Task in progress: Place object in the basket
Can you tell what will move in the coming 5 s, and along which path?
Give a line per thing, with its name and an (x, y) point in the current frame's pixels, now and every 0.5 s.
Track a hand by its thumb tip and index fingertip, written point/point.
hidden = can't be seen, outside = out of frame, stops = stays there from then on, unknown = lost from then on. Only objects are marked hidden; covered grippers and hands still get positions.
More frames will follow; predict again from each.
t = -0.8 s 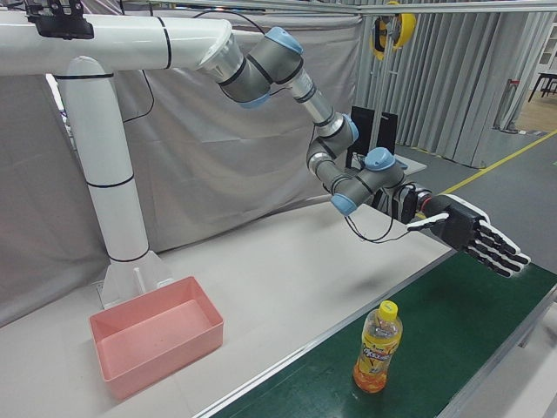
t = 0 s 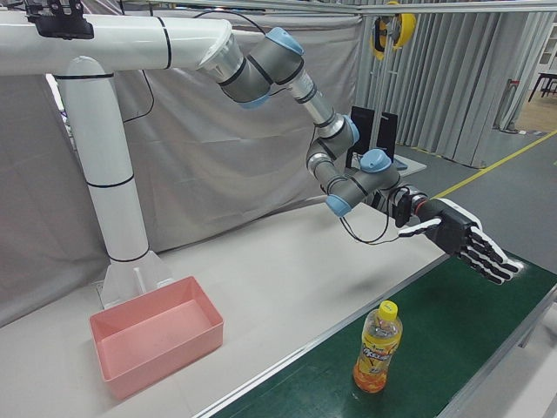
yellow-capped drink bottle: (378, 349) (378, 349) (378, 349) (378, 349) (376, 350) (373, 352) (370, 354) (346, 340) (295, 328) (217, 318) (140, 308)
five-fingered robot hand: (399, 234)/(522, 266) (384, 256)/(507, 295) (368, 278)/(491, 323) (355, 296)/(481, 350) (349, 312)/(454, 362) (347, 328)/(411, 358) (345, 343)/(367, 354) (323, 331)/(334, 338) (275, 315)/(276, 324) (201, 295)/(193, 313) (127, 275)/(110, 302)

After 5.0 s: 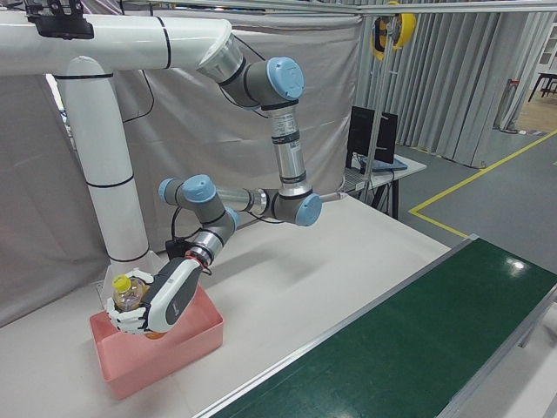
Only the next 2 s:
yellow-capped drink bottle: (140, 308) (162, 309) (177, 310) (184, 310) (191, 311)
five-fingered robot hand: (127, 275)/(110, 302) (147, 283)/(135, 307) (160, 282)/(151, 315) (164, 272)/(156, 326) (168, 262)/(161, 337)

